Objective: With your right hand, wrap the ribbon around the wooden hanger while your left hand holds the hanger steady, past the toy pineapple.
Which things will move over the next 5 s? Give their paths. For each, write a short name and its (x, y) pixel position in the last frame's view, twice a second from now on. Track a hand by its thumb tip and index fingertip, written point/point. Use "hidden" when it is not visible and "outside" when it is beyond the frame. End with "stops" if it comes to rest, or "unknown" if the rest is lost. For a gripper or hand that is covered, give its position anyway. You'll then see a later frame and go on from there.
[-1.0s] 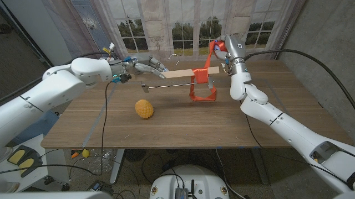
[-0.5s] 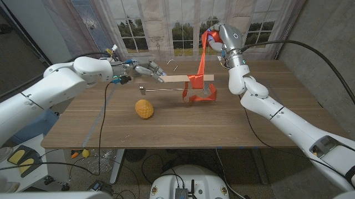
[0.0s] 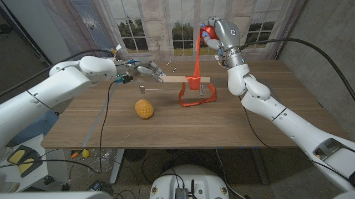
wooden hanger with metal clips: (177, 81) (175, 77) (174, 70) (173, 62) (173, 58) (171, 59) (168, 61) (164, 68) (160, 76) (157, 81) (154, 83)
red ribbon spool: (210, 34) (213, 36) (218, 43) (222, 56) (222, 69) (221, 75) (220, 82) (215, 85) (211, 88) (207, 93) (205, 95)
left robot hand: (162, 82)/(165, 76) (161, 77)/(163, 71) (161, 72)/(163, 64) (162, 66)/(163, 58) (161, 62)/(161, 55) (158, 65)/(159, 57) (156, 67)/(156, 60) (153, 73)/(152, 67) (150, 79)/(149, 73) (148, 83)/(148, 78) (145, 84)/(146, 79)
right robot hand: (204, 34)/(202, 25) (208, 36)/(206, 26) (213, 42)/(212, 32) (216, 55)/(216, 44) (217, 67)/(217, 57) (215, 74)/(215, 65) (214, 81)/(214, 72) (210, 84)/(209, 76) (206, 87)/(204, 80) (202, 93)/(200, 86) (201, 95)/(199, 87)

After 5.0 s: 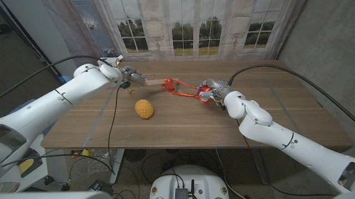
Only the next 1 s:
wooden hanger with metal clips: (154, 83) (155, 92) (155, 95)
red ribbon spool: (205, 95) (197, 104) (194, 108)
left robot hand: (145, 84)/(146, 79) (139, 85)/(147, 79) (138, 83)/(147, 75)

